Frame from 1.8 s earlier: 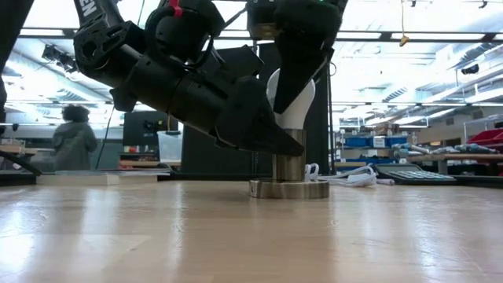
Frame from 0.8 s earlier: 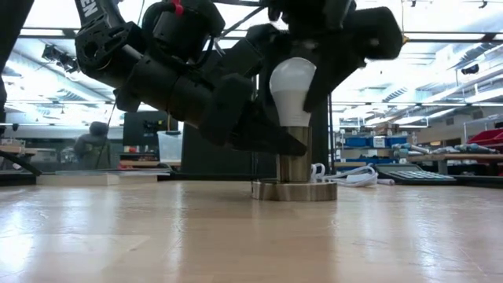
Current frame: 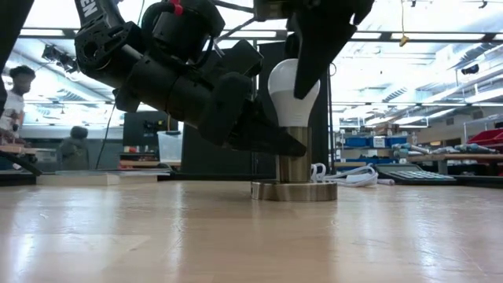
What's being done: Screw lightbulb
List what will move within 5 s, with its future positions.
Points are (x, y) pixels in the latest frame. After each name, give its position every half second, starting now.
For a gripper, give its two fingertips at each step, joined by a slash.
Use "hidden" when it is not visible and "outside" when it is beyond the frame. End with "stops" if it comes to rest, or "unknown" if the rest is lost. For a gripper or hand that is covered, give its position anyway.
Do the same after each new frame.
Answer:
robot's right gripper: (301, 96)/(292, 104) (289, 108)/(283, 114) (301, 111)/(277, 112) (313, 117)/(269, 108) (307, 80)/(286, 94) (283, 108)/(288, 118) (290, 116)/(280, 119) (309, 124)/(265, 114) (323, 104)/(284, 100) (348, 85)/(309, 90) (364, 86)/(326, 95)

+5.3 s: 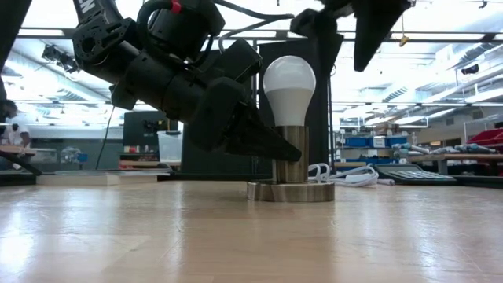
robot's right gripper: (361, 72)/(326, 81) (378, 78)/(349, 84) (330, 114)/(329, 122) (288, 114)/(296, 116) (311, 127)/(323, 124) (309, 110)/(311, 119) (282, 114)/(291, 117) (315, 129)/(332, 125) (297, 116)/(301, 119) (294, 123)/(304, 121) (306, 142)/(311, 137)

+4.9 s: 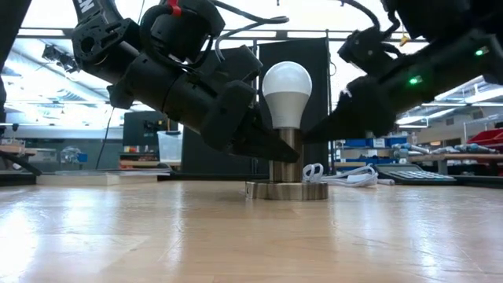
robot's right gripper: (304, 138)/(314, 131) (291, 119)/(294, 125) (282, 104)/(287, 111) (305, 137)/(319, 132) (297, 127)/(302, 130) (285, 118)/(290, 121) (307, 130)/(319, 124) (294, 113)/(297, 122) (269, 118)/(276, 126) (293, 131)/(300, 131) (286, 118)/(290, 126)

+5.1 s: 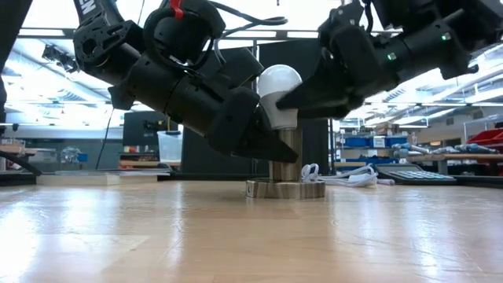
white light bulb: (281, 102) (282, 98) (283, 90) (299, 77) (361, 99) (419, 152) (427, 170) (426, 173) (435, 174) (450, 174) (451, 174)
robot's left gripper: (288, 155)/(296, 158) (288, 155)/(296, 157) (285, 148)/(298, 151) (270, 130)/(281, 131) (266, 119)/(277, 121) (269, 107)/(281, 110) (270, 105)/(282, 107) (272, 66)/(284, 58) outside (152, 3)/outside (136, 61)/(88, 42)
robot's right gripper: (278, 108)/(283, 118) (266, 119)/(269, 123) (265, 115)/(268, 119) (273, 91)/(274, 95) (362, 121)/(364, 129) (429, 177)/(435, 183) (435, 184)/(441, 190) (422, 135)/(427, 152) (436, 44)/(410, 69) (477, 29)/(426, 66) outside/(449, 87)

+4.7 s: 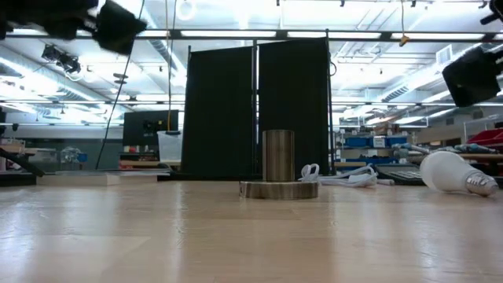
white light bulb: (456, 174) (449, 174) (436, 174) (427, 174) (426, 174) (431, 174) (441, 174) (453, 174) (442, 174) (432, 174) (427, 174)
robot's left gripper: (145, 23)/outside (131, 89)/(87, 73) (133, 101)/(93, 88) (122, 96)/(81, 81) (117, 87)/(81, 71) (129, 72)/(107, 54) (140, 87)/(134, 74) (140, 92)/(140, 81) stops
robot's right gripper: outside/(447, 73) outside/(450, 86) outside/(450, 82) outside/(451, 82) outside/(455, 97) (438, 53)/(409, 82) (395, 55)/(389, 79) (385, 70)/(387, 89) stops

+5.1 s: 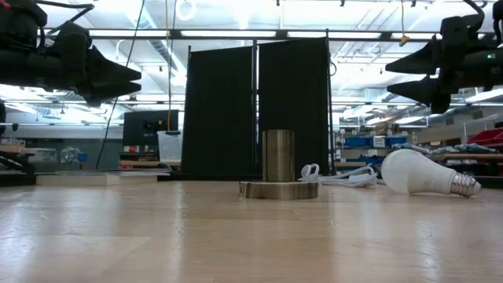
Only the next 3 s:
white light bulb: (427, 174) (432, 174) (439, 174) (446, 174) (440, 174) (433, 174) (428, 174)

